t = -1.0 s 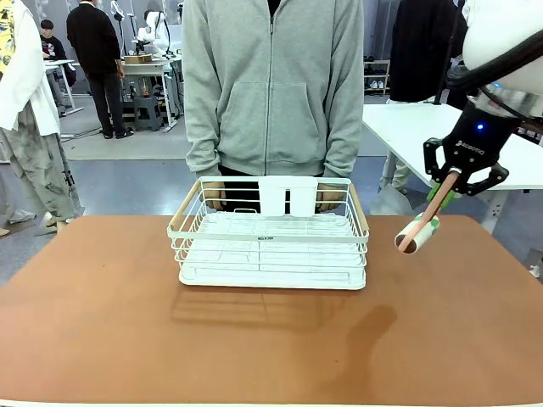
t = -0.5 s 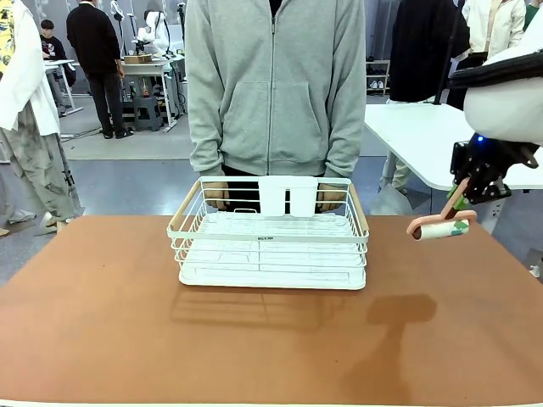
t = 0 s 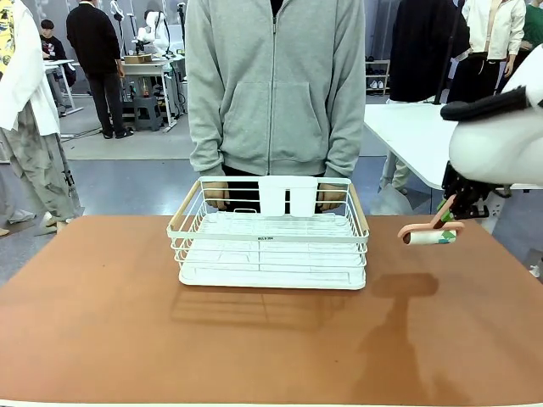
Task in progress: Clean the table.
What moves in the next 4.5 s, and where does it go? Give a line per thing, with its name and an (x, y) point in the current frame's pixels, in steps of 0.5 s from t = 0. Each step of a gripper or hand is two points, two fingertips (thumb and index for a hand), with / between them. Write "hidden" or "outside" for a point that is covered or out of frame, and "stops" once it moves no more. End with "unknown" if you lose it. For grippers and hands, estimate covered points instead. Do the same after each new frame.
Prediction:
pink lint roller: (433, 228) (430, 234) (428, 240) (425, 246) (426, 255) (427, 263) stops
human hand on the left: (227, 203)/(222, 209) (226, 204)/(221, 210) (225, 204)/(219, 211) (223, 204)/(217, 211) (222, 205)/(216, 212) (221, 206)/(215, 212) (219, 206)/(214, 212) stops
robot's right gripper: (447, 219)/(444, 211) (441, 221)/(439, 213) (441, 224)/(439, 216) (440, 237)/(436, 214) (442, 242)/(436, 213) (450, 233)/(443, 199) (473, 228)/(461, 194) stops

